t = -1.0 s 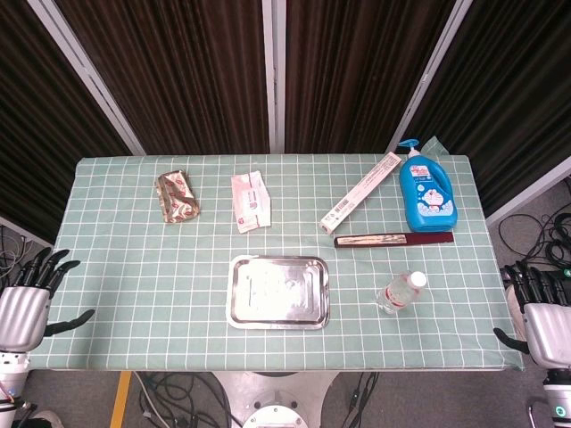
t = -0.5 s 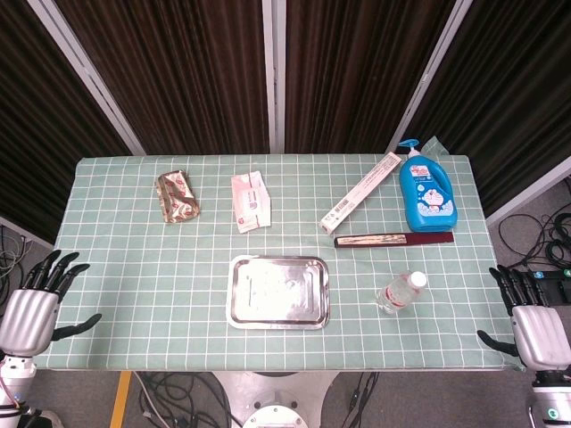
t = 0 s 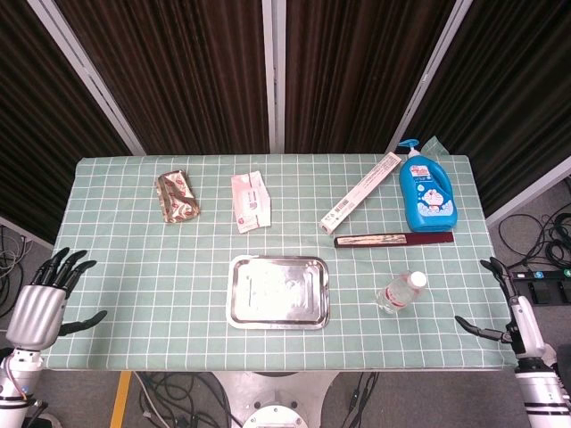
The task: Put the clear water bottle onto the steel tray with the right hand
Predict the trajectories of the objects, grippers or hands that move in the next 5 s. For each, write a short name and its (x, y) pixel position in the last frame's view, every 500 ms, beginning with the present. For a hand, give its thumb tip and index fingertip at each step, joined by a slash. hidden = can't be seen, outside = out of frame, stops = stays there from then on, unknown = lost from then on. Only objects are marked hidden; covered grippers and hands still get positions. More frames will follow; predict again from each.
clear water bottle: (400, 292) (400, 292) (397, 292) (396, 290) (391, 277) (334, 262) (344, 252) (362, 255) (326, 268) (335, 265) (342, 261)
left robot hand: (106, 312)/(95, 262) (100, 310)/(89, 260) (98, 310)/(88, 260) (100, 309)/(89, 259) (97, 309)/(87, 259) (94, 311)/(82, 261) (91, 309)/(79, 260) (95, 310)/(84, 261) (88, 310)/(77, 261) stops
right robot hand: (456, 317)/(481, 261) (410, 314)/(420, 264) (384, 306)/(390, 257) (377, 296)/(377, 282) (369, 285)/(370, 272) (315, 274)/(315, 259) (322, 262)/(323, 249) (343, 264)/(343, 250) (304, 280)/(303, 265) (314, 275)/(314, 260) (323, 272)/(323, 258)

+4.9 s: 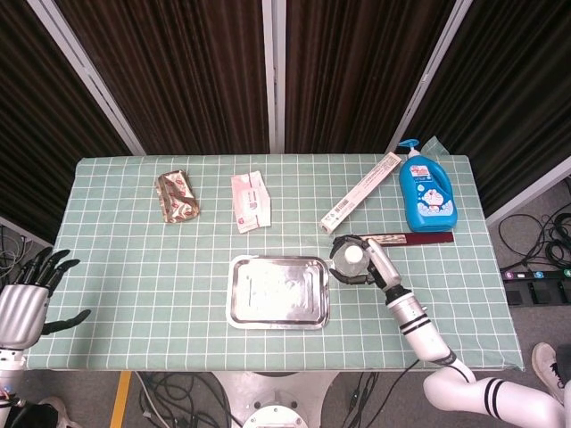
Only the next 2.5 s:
clear water bottle: (349, 259) (313, 267) (295, 279) (293, 283) stops
right robot hand: (330, 270)/(330, 257) (294, 277)/(294, 264) (278, 289)/(277, 277) (276, 301)/(273, 280) (281, 305)/(273, 251) (368, 303)/(353, 243)

